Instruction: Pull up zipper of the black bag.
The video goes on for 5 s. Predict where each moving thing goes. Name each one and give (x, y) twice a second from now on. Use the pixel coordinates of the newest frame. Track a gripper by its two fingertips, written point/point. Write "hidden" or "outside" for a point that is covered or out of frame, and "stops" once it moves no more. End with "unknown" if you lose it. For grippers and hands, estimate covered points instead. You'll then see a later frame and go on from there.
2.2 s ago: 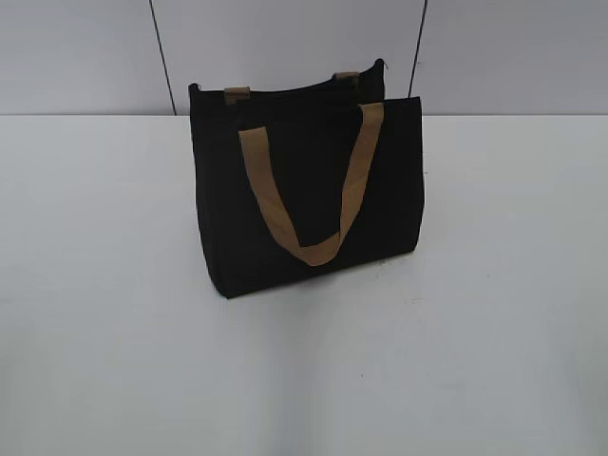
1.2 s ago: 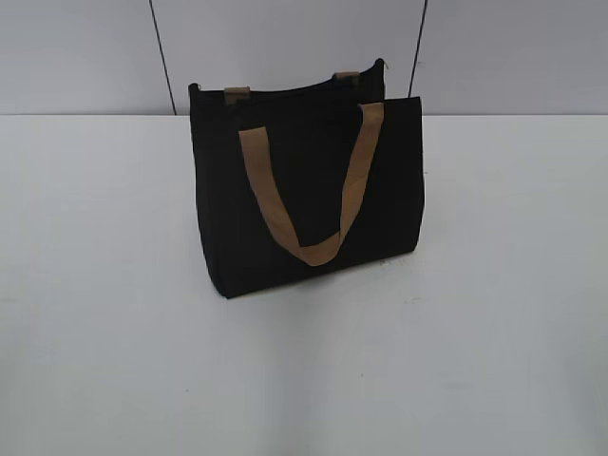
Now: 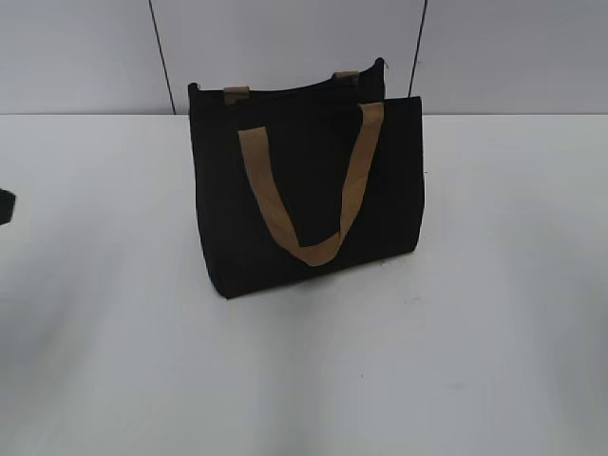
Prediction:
robot's left gripper: outside/(16, 199) (122, 199)/(140, 224) (182, 202)/(194, 230) (207, 192)/(219, 216) (208, 190)/(216, 204) (180, 161)/(181, 163) (154, 123)/(156, 125) (152, 112)/(153, 114) (152, 112)/(153, 114) (152, 112)/(154, 114) (149, 103)/(151, 105)
robot's right gripper: outside outside outside outside outside outside outside (186, 76)/(214, 69) (203, 119)/(225, 112) (196, 107)/(218, 101) (197, 121)/(219, 115)

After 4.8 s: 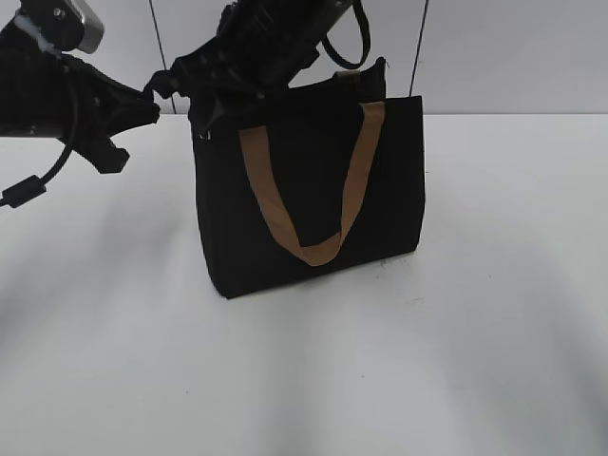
black tote bag with tan handles: (306, 183) (306, 183) (306, 183) (306, 183) (295, 183) (288, 184) stops
robot's left gripper: (151, 108)/(152, 110) (144, 89)/(146, 91) (141, 81)/(143, 84) (140, 122)/(142, 124) (112, 176)/(113, 178) (104, 179)/(106, 181) (106, 178)/(107, 180) (89, 159)/(129, 181) outside/(30, 167) outside outside
robot's right gripper: (197, 121)/(219, 115) (196, 120)/(218, 115) (213, 111)/(213, 111) (218, 110)/(218, 110) (246, 105)/(246, 105) (316, 94)/(316, 94) (382, 87)/(382, 87) (401, 47)/(439, 35) outside outside outside

